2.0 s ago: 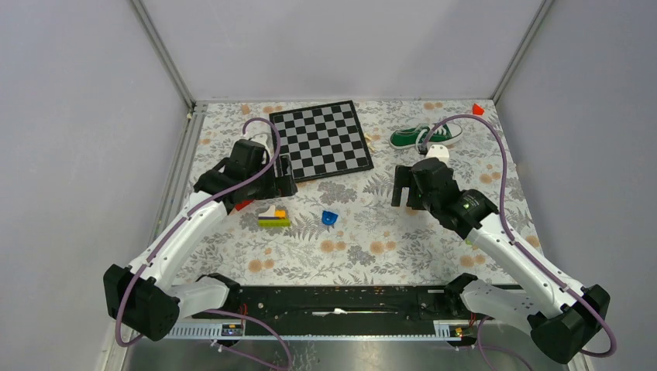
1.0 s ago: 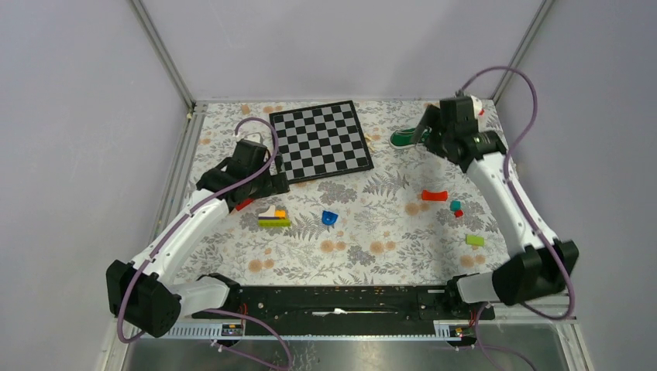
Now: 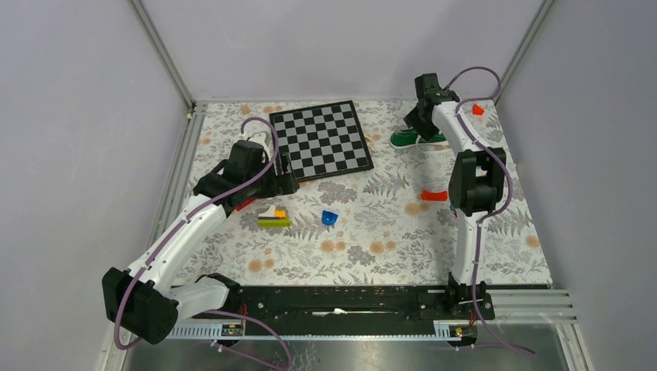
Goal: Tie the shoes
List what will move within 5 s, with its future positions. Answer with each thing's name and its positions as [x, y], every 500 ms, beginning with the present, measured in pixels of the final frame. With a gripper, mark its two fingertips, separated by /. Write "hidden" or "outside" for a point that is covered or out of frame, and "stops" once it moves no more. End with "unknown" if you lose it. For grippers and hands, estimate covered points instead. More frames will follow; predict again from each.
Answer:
green sneaker with white laces: [425, 135] [424, 135] [423, 134] [421, 139] [418, 144] [415, 149] [404, 179] [394, 220] [393, 243] stops
robot's left gripper: [270, 190]/[298, 185] [269, 193]/[297, 189] [270, 198]/[298, 195] [270, 198]/[298, 195] [270, 198]/[298, 195] [271, 199]/[299, 196] [267, 197]/[296, 195] [269, 198]/[297, 196] [298, 209]/[323, 207] [342, 223]/[359, 215] [372, 194]/[392, 191]
robot's right gripper: [412, 127]/[423, 138] [409, 141]/[416, 147] [410, 141]/[420, 152] [410, 126]/[420, 140] [407, 132]/[414, 142] [412, 147]/[412, 147] [415, 192]/[415, 192] [399, 237]/[399, 237] [394, 258]/[408, 261] [413, 230]/[432, 236] [421, 228]/[438, 237]

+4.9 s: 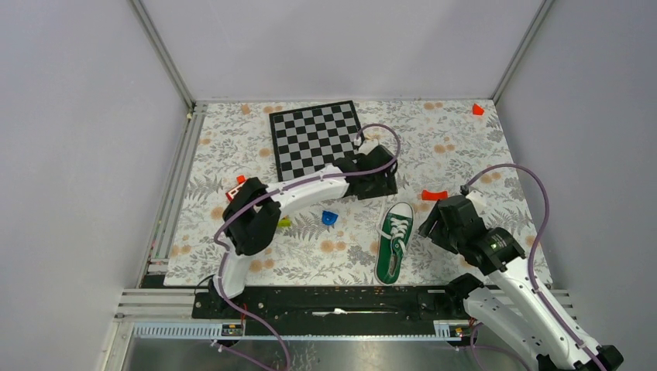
green sneaker with white laces: [393, 243] [393, 243] [393, 243] [393, 243] [393, 243] [393, 243] [377, 241] [372, 239] stops
robot's left gripper: [372, 194]/[392, 190] [366, 202]/[381, 202] [353, 206]/[353, 206] [342, 205]/[342, 205] [340, 210]/[341, 210] [341, 210]/[341, 210] [328, 206]/[328, 206] [316, 205]/[316, 205] [316, 205]/[316, 205] [319, 208]/[320, 208] [324, 203]/[324, 203]
robot's right gripper: [421, 227]/[438, 236] [420, 228]/[438, 238] [417, 230]/[435, 240] [399, 251]/[416, 259] [395, 256]/[411, 263] [394, 262]/[401, 265] [386, 260]/[386, 260] [371, 252]/[387, 253] [396, 247]/[410, 252] [389, 248]/[401, 256] [406, 237]/[406, 237]

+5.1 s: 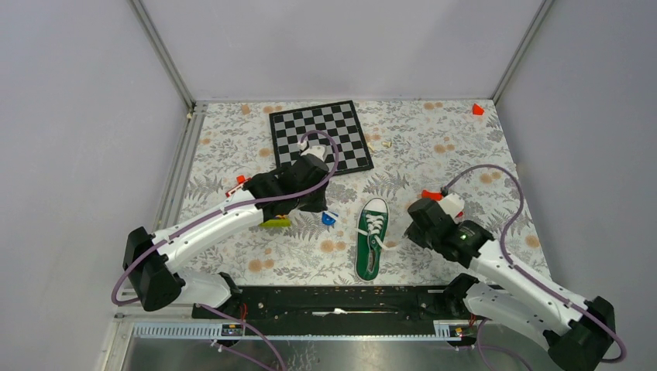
robot's left gripper: [325, 203]/[325, 203] [325, 205]/[325, 205] [322, 208]/[323, 208] [333, 206]/[333, 206] [330, 202]/[331, 202] [329, 200]/[329, 200] [328, 201]/[329, 201] [311, 211]/[337, 201] [330, 231]/[352, 215] [346, 228]/[359, 216] [351, 224]/[351, 224]
robot's right gripper: [409, 230]/[409, 230] [431, 206]/[431, 206] [435, 229]/[435, 229] [419, 229]/[435, 238] [370, 217]/[383, 217] [343, 232]/[356, 222] [338, 230]/[346, 222] [346, 226]/[346, 226] [351, 229]/[351, 229] [351, 229]/[351, 229] [356, 226]/[376, 216]

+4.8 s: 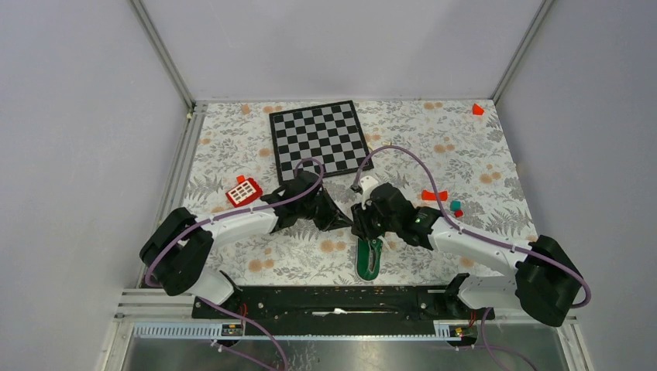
robot's right gripper: [352, 231]/[358, 226] [390, 218]/[409, 220] [391, 243]/[397, 257] [389, 233]/[389, 250] [387, 234]/[387, 252] [395, 243]/[395, 243] [385, 207]/[385, 207] [364, 210]/[364, 210] [360, 215]/[360, 215] [353, 227]/[357, 227] [357, 223]/[368, 221]

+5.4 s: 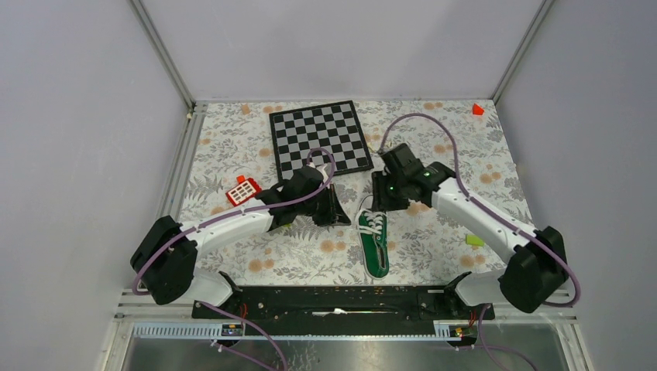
robot's right gripper: [373, 209]/[384, 208] [395, 211]/[403, 219] [389, 210]/[395, 221] [389, 215]/[390, 217] [393, 204]/[393, 204] [364, 197]/[364, 197] [365, 210]/[365, 210] [356, 222]/[367, 223] [375, 214]/[387, 215] [363, 243]/[375, 240] [337, 250]/[348, 242]

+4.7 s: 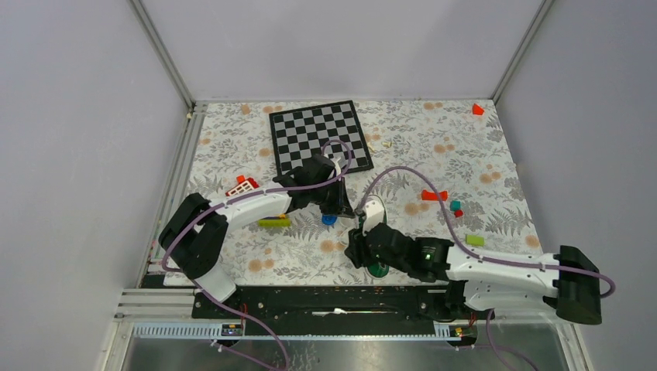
robot's right gripper: [346, 251]/[357, 244] [337, 251]/[349, 242] [336, 246]/[348, 237] [335, 243]/[343, 238] [335, 244]/[343, 239] [335, 249]/[347, 241] [330, 245]/[342, 236] [341, 243]/[341, 243] [347, 231]/[347, 231] [367, 230]/[367, 230] [373, 235]/[373, 235]

